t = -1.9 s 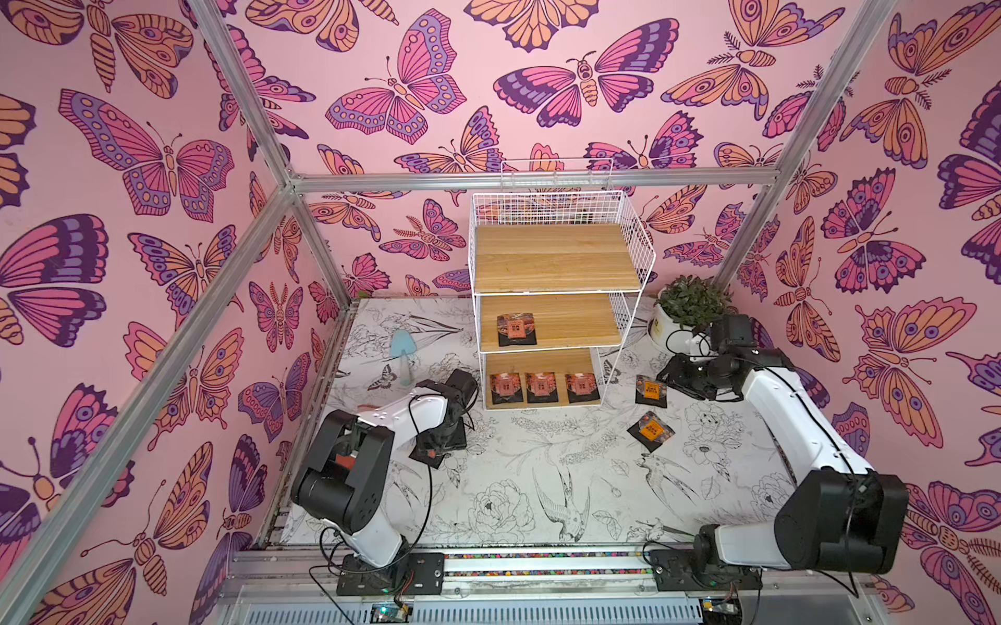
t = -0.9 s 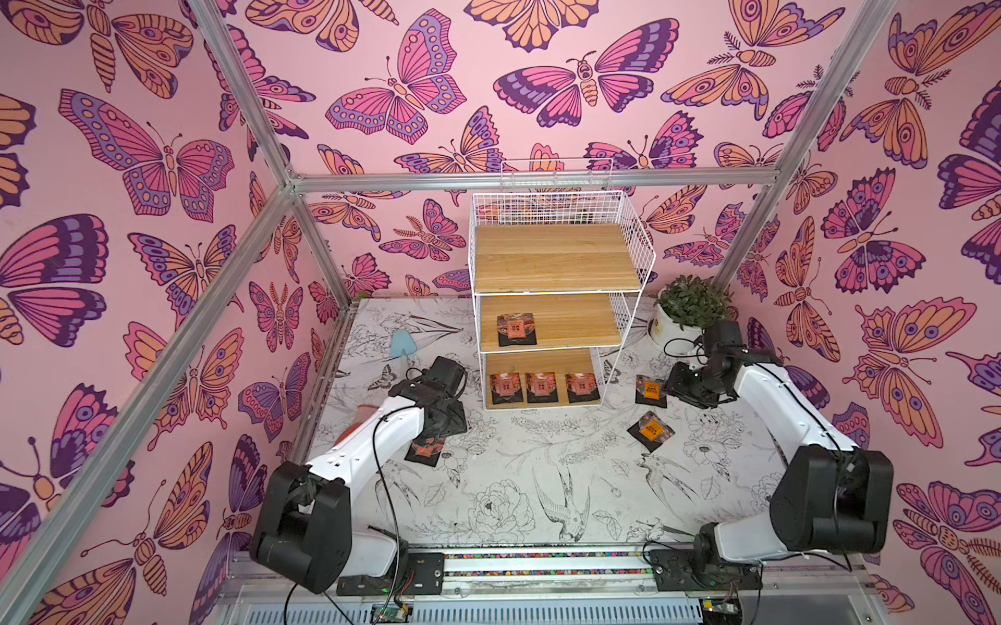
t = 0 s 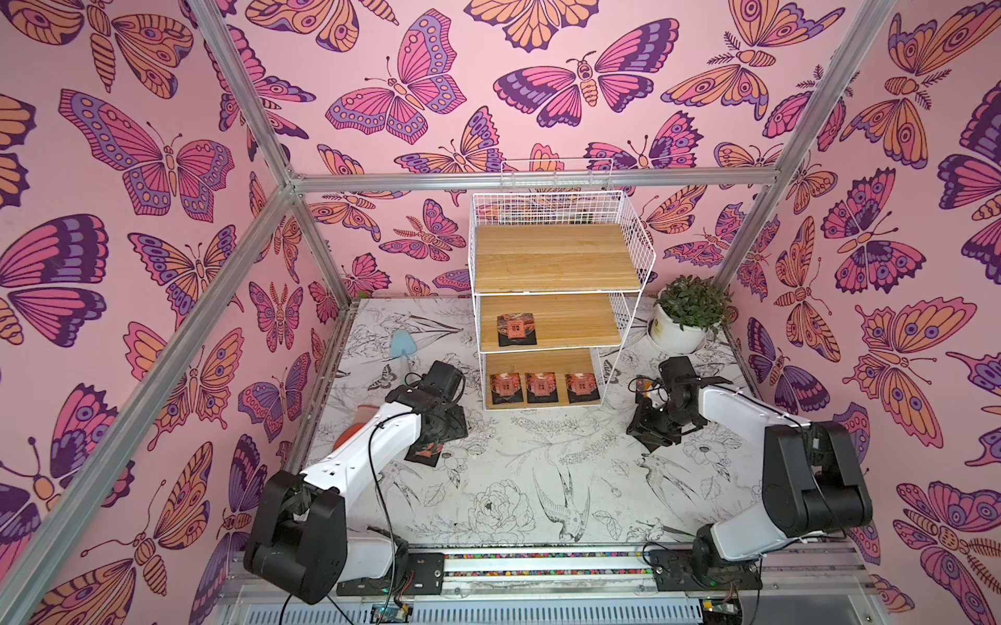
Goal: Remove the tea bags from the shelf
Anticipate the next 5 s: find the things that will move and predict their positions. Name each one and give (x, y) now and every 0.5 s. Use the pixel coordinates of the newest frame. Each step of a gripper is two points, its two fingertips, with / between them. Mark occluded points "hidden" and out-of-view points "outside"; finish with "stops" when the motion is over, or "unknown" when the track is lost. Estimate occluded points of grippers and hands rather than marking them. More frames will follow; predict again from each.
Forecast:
robot's right gripper: (627, 432)/(641, 439) (634, 440)/(651, 447) (656, 431)/(676, 439) (675, 427)/(698, 441) (660, 415)/(681, 429) (651, 407)/(670, 420) (653, 389)/(677, 397) (580, 406)/(605, 399) (524, 363)/(554, 352) (507, 352)/(541, 341) (498, 345)/(537, 334)

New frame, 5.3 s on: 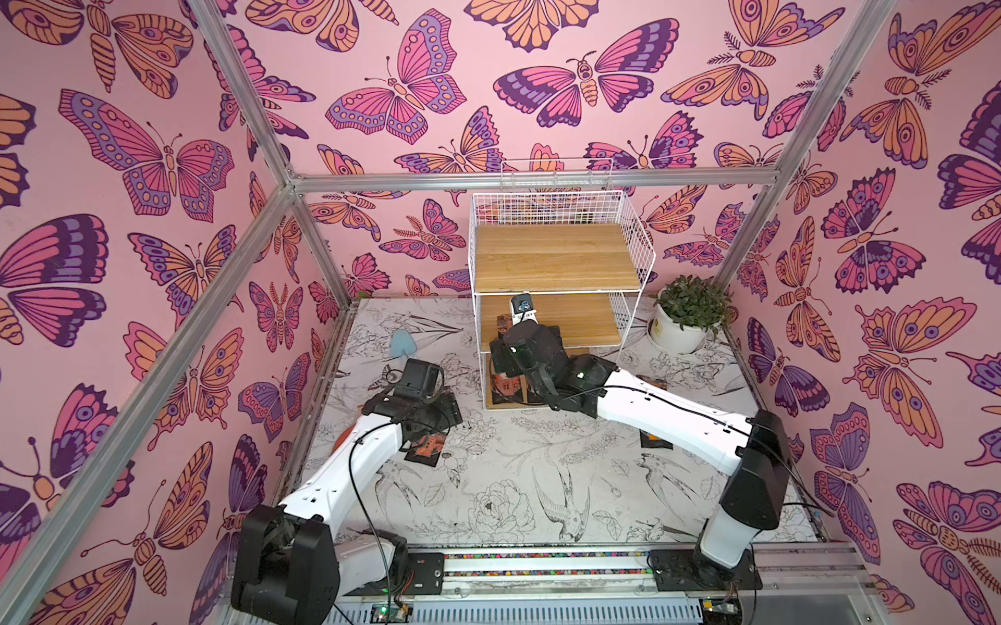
red tea bag: (516, 328) (516, 328) (519, 327) (519, 325) (527, 328) (560, 345) (615, 398) hidden (618, 445) stops
robot's right gripper: (496, 341)/(537, 330) (494, 342)/(535, 332) (504, 339)/(534, 333) (516, 338)/(524, 336) (524, 341)/(526, 341) (553, 354)/(555, 353) (613, 430)/(615, 430) (623, 451)/(625, 451) (614, 453)/(617, 453) (602, 449)/(632, 448) (617, 451)/(619, 451)

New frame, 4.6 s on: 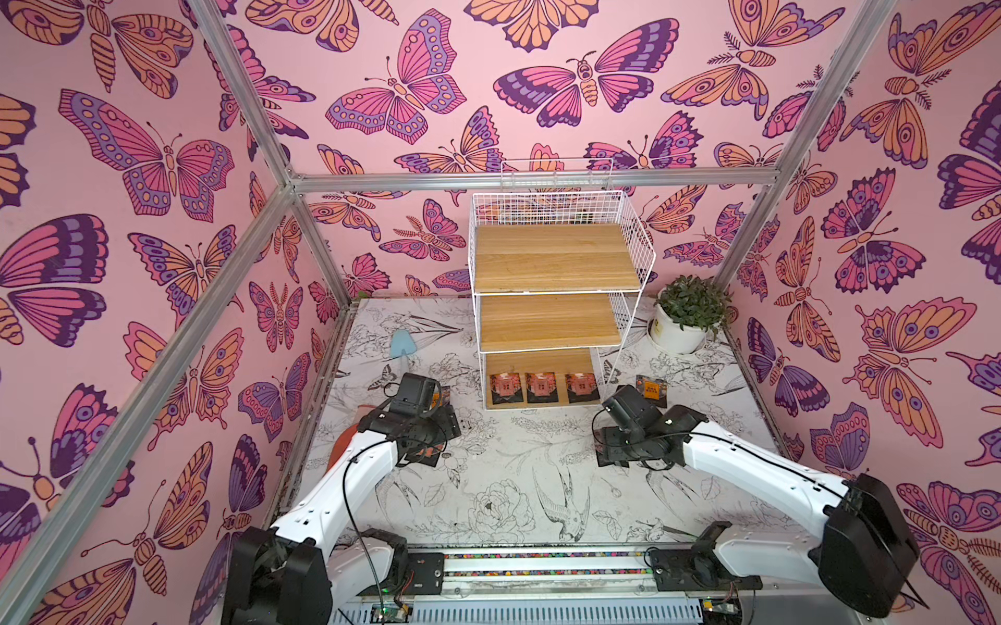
robot's left gripper: (429, 435)/(457, 424) (431, 436)/(459, 426) (431, 437)/(459, 427) (431, 440)/(459, 429) (434, 442)/(462, 433) (468, 447)/(500, 445) (528, 430)/(564, 428) (529, 411)/(565, 409) (528, 403)/(564, 406) stops
robot's right gripper: (604, 447)/(632, 446) (615, 453)/(616, 452) (612, 450)/(613, 449) (611, 442)/(613, 441) (612, 425)/(613, 425) (629, 430)/(630, 430) (650, 420)/(655, 421) stops

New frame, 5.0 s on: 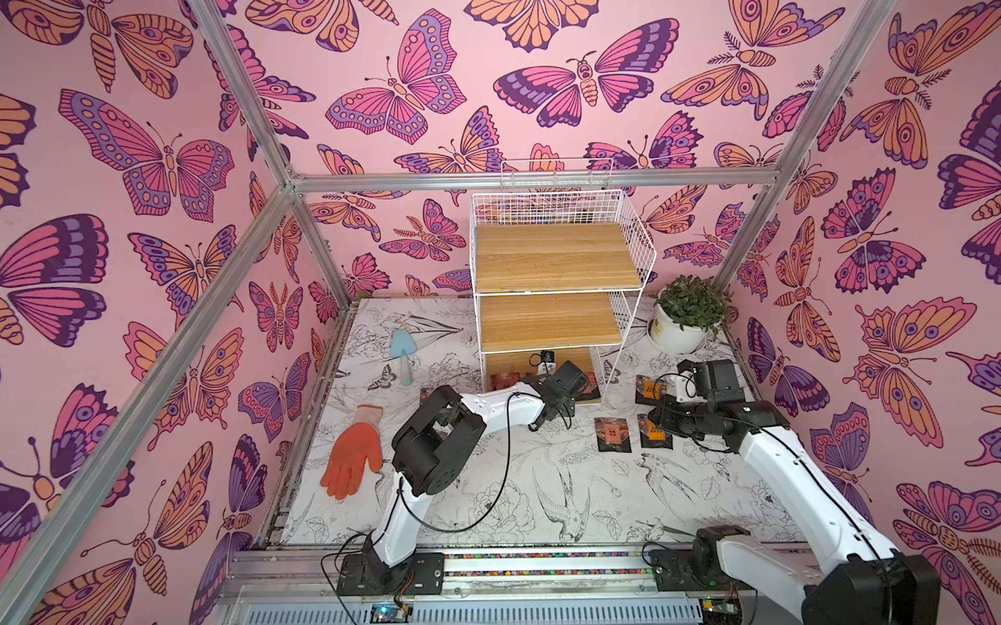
red tea bag: (541, 386) (541, 386) (541, 386) hidden hidden hidden hidden hidden (553, 431) stops
robot's left gripper: (528, 397)/(563, 399) (527, 397)/(562, 399) (533, 393)/(564, 395) (538, 394)/(557, 395) (544, 405)/(545, 405) (556, 436)/(558, 437) (540, 440)/(568, 442) (526, 427)/(557, 426) (526, 429)/(556, 429) (543, 423)/(572, 425) (537, 421)/(567, 422)

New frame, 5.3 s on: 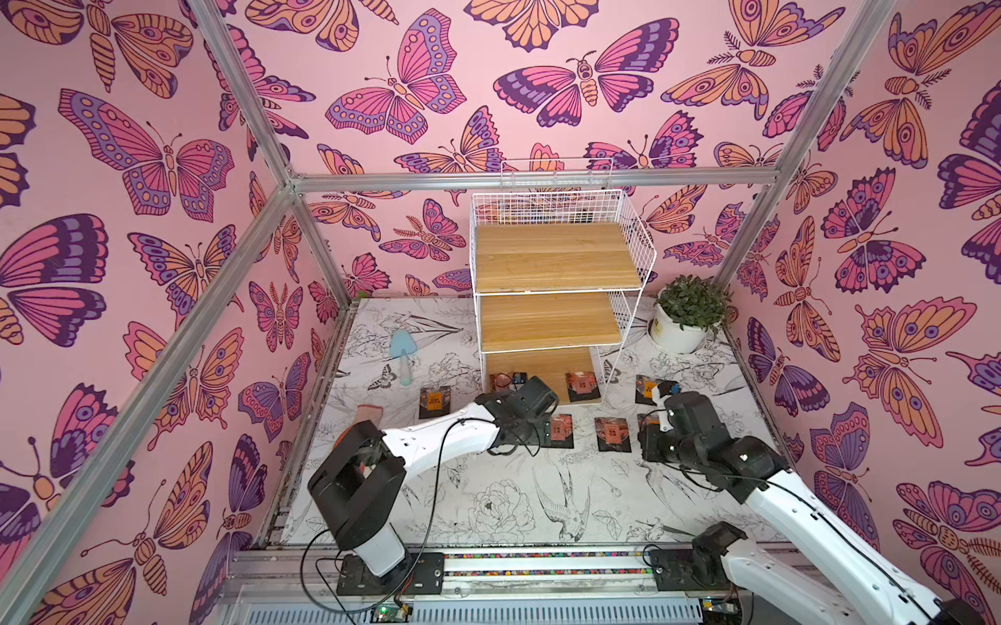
robot's left gripper: (512, 431)/(544, 431) (436, 447)/(468, 434) (424, 451)/(454, 436) (430, 451)/(460, 435) stops
robot's right gripper: (638, 436)/(643, 436) (586, 438)/(601, 435) (529, 415)/(550, 409) (510, 408)/(537, 399) (498, 400)/(530, 391) (493, 398)/(526, 390) (489, 396)/(521, 388) (495, 398)/(525, 390) (502, 397)/(531, 391) (509, 403)/(540, 395) (506, 407)/(538, 396)

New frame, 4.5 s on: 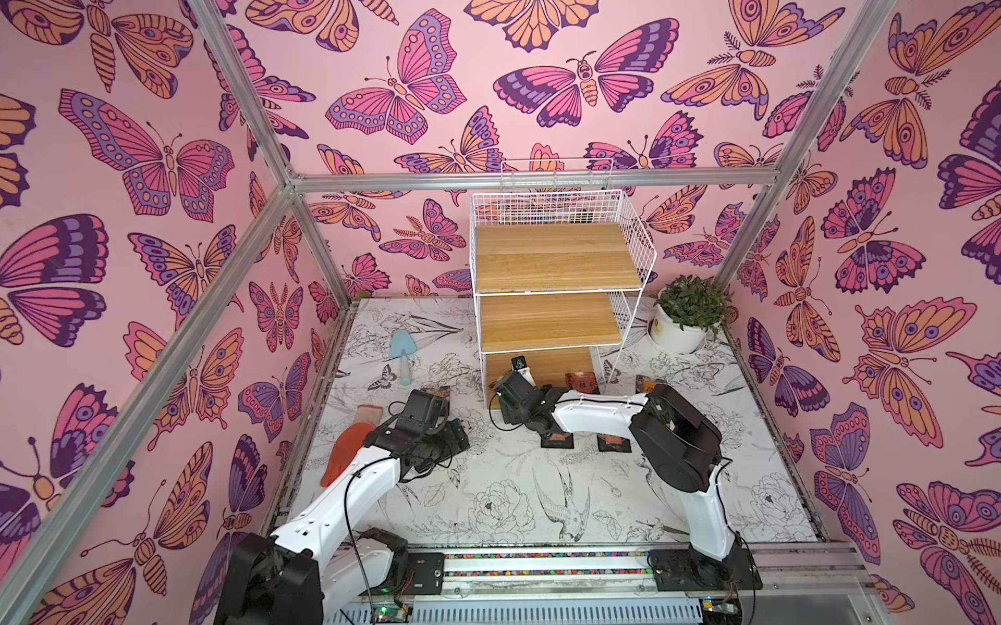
robot's right gripper: (509, 403)/(540, 395) (506, 407)/(538, 396) (510, 397)/(542, 389) (502, 400)/(534, 390) (500, 400)/(531, 386) (498, 399)/(528, 384) (501, 397)/(524, 387) (512, 399)/(524, 394) (525, 413)/(528, 412) (521, 427)/(524, 427) (512, 437)/(515, 436)

